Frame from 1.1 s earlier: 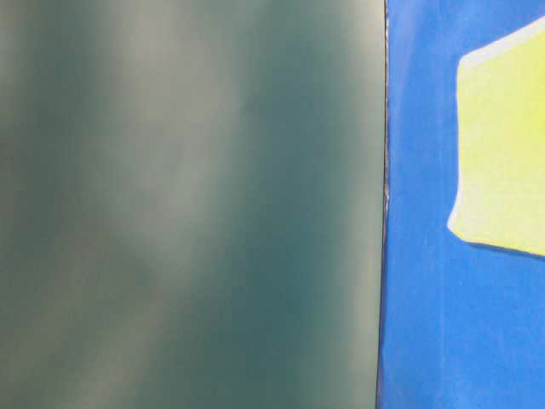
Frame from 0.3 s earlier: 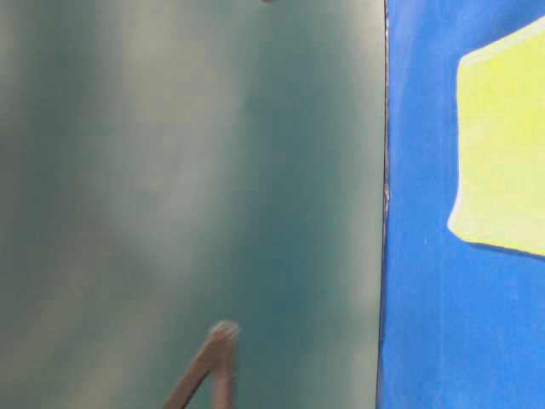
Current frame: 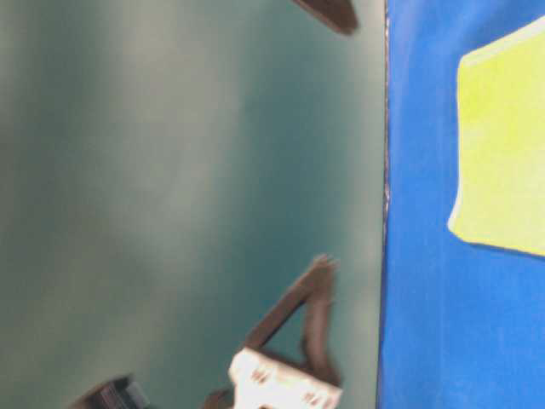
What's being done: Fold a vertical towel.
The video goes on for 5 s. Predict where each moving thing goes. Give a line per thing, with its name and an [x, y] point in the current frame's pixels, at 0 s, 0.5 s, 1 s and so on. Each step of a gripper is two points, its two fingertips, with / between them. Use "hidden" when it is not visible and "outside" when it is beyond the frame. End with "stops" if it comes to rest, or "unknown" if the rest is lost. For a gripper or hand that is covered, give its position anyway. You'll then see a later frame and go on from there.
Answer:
yellow towel: [506, 143] [506, 143] [505, 143] [501, 144] [491, 146] [473, 147] [445, 146] [454, 138] [513, 130] [523, 128] [522, 130]
left gripper: [324, 259]/[330, 262] [442, 223]/[448, 225] [472, 217]/[478, 220] [463, 221]/[468, 224] [440, 225]/[446, 228] [400, 226]/[407, 228] [343, 229]/[350, 232] [374, 233]/[382, 237] [497, 245]/[508, 251] [540, 240]/[543, 251] [539, 244]/[543, 270]
right gripper: [347, 31]/[353, 27] [447, 68]/[453, 63] [473, 76]/[479, 72] [461, 77]/[467, 73] [437, 81]/[442, 78] [399, 83]/[404, 79] [340, 81]/[346, 78] [379, 39]/[386, 35] [485, 9]/[494, 5] [513, 9]/[521, 5] outside

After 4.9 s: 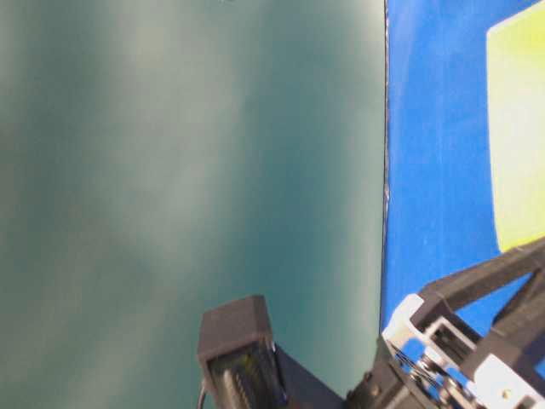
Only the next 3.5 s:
left gripper: [543, 241]/[543, 266] [429, 284]/[457, 320] [291, 325]/[307, 375] outside outside outside outside outside

